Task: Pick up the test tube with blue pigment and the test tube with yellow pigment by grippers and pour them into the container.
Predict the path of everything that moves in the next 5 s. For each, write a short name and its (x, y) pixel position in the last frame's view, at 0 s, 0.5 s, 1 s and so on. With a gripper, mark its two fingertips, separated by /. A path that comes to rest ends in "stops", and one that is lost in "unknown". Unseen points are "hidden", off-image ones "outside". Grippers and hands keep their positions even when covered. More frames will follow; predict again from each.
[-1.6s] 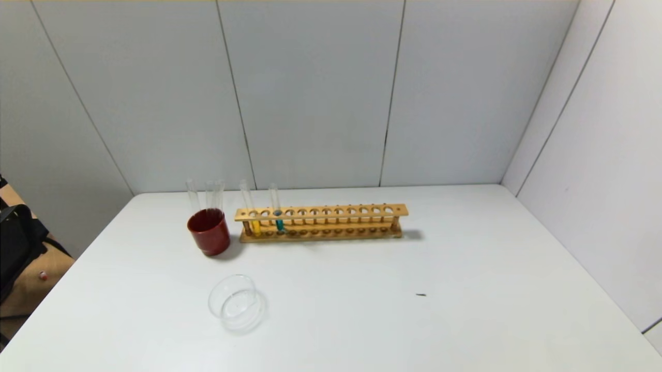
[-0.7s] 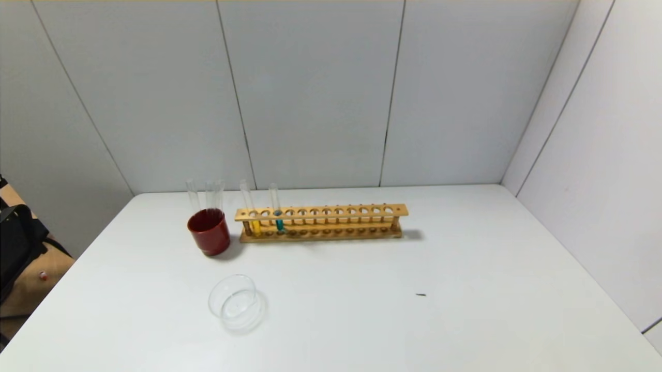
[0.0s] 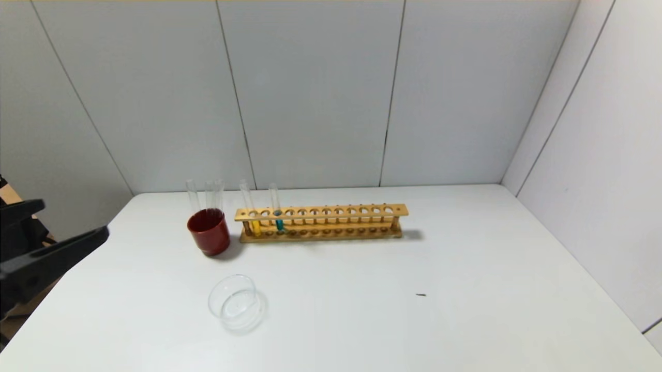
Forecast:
test tube with yellow pigment: (250, 208) (250, 208) (250, 208) (250, 208) (250, 208) (250, 208) (250, 207) (249, 202) (247, 179) (224, 153) (167, 209)
robot's left gripper: (41, 202)/(102, 223) (151, 188)/(197, 198) (189, 192)/(227, 198) (209, 197)/(244, 203) (220, 191)/(254, 196) (229, 186)/(260, 191) (244, 192)/(254, 194) (246, 186)/(251, 187) (242, 161)/(247, 162) (218, 126)/(224, 127) (163, 168)/(171, 172)

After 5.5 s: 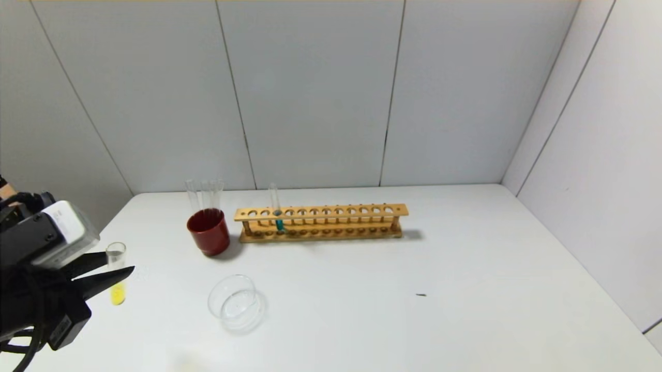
test tube with yellow pigment: (117, 274) (140, 247) (167, 253) (182, 250) (194, 244) (207, 239) (221, 237) (216, 244) (208, 252) stops
robot's left gripper: (119, 253)/(126, 262) (146, 231)/(150, 241) (175, 244)/(176, 254) (187, 249)/(187, 259) (191, 262)/(191, 272) (214, 239)/(214, 248) (230, 231)/(232, 240) (225, 243)/(226, 251) (214, 250)/(214, 258) (210, 260)/(209, 269) (212, 252)/(210, 260)

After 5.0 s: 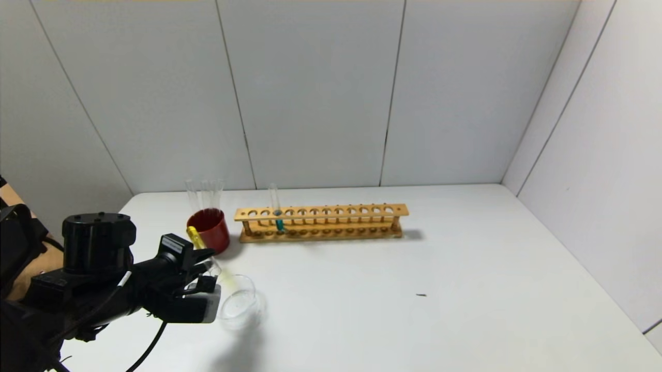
test tube with yellow pigment: (204, 253) (202, 253) (202, 245) (203, 243) (204, 242) (205, 241) (206, 239) (207, 234) stops
robot's left gripper: (212, 252)/(210, 260) (209, 256)/(206, 263) (209, 248)/(205, 255) (210, 248)/(206, 254) (212, 247)/(208, 253) (213, 246)/(209, 251) (213, 244)/(208, 250) (214, 242)/(209, 247) stops

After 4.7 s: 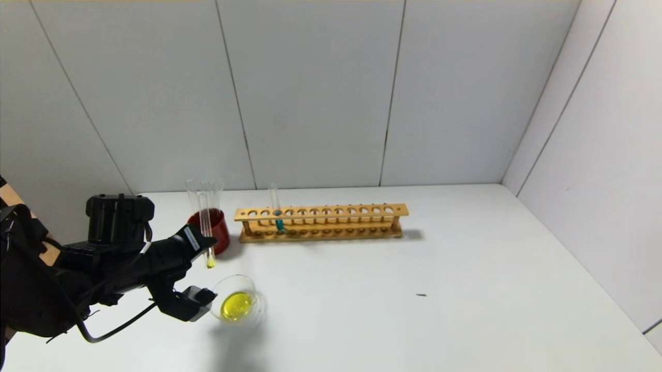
test tube with yellow pigment: (206, 230) (206, 230) (204, 233) (188, 232) (165, 192) (153, 182) (173, 188) (187, 198) (193, 208) (194, 214) (194, 215)
robot's left gripper: (213, 240)/(208, 245) (212, 240)/(207, 244) (210, 240)/(205, 245) (194, 221)/(194, 229) (162, 176)/(171, 181) (144, 165)/(154, 167) (164, 169)/(173, 171) (178, 184)/(185, 185) (182, 189)/(190, 190) (171, 191)/(204, 195) (159, 181)/(205, 187)

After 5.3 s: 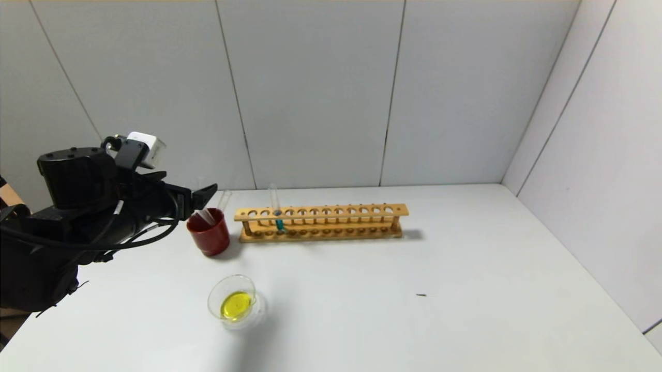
test tube with blue pigment: (277, 209) (277, 209) (277, 209) (277, 209) (277, 209) (278, 209) (278, 208) (275, 201) (269, 180) (244, 168) (217, 183)
robot's left gripper: (163, 173)/(211, 182) (182, 196)/(226, 218) (201, 195)/(239, 220) (239, 190)/(273, 208) (253, 187)/(287, 197) (268, 189)/(293, 196) (282, 193)/(289, 195) (281, 188)/(288, 190) (271, 157)/(277, 158) (241, 134)/(248, 137) (202, 156)/(209, 161)

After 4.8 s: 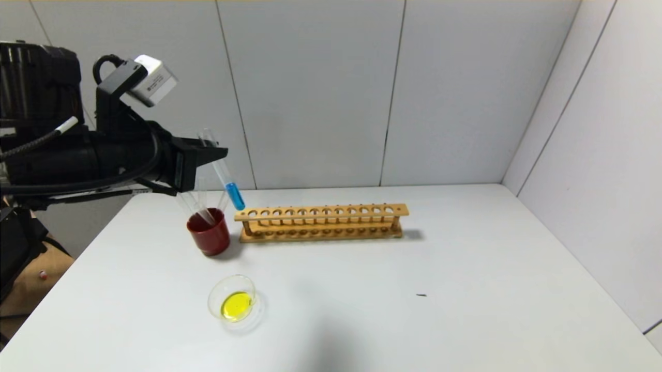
test tube with blue pigment: (224, 169) (206, 202) (208, 218) (205, 227) (197, 250) (189, 268) (191, 269) (195, 263) (199, 253) (200, 246) (204, 240)
robot's left gripper: (219, 139)/(226, 143) (199, 179)/(205, 185) (212, 205)/(215, 213) (214, 217)/(216, 226) (206, 239)/(206, 248) (195, 270)/(193, 280) (198, 270)/(195, 279) (202, 266)/(198, 275) (204, 258)/(200, 265) (205, 254)/(199, 261) (212, 248)/(206, 254)

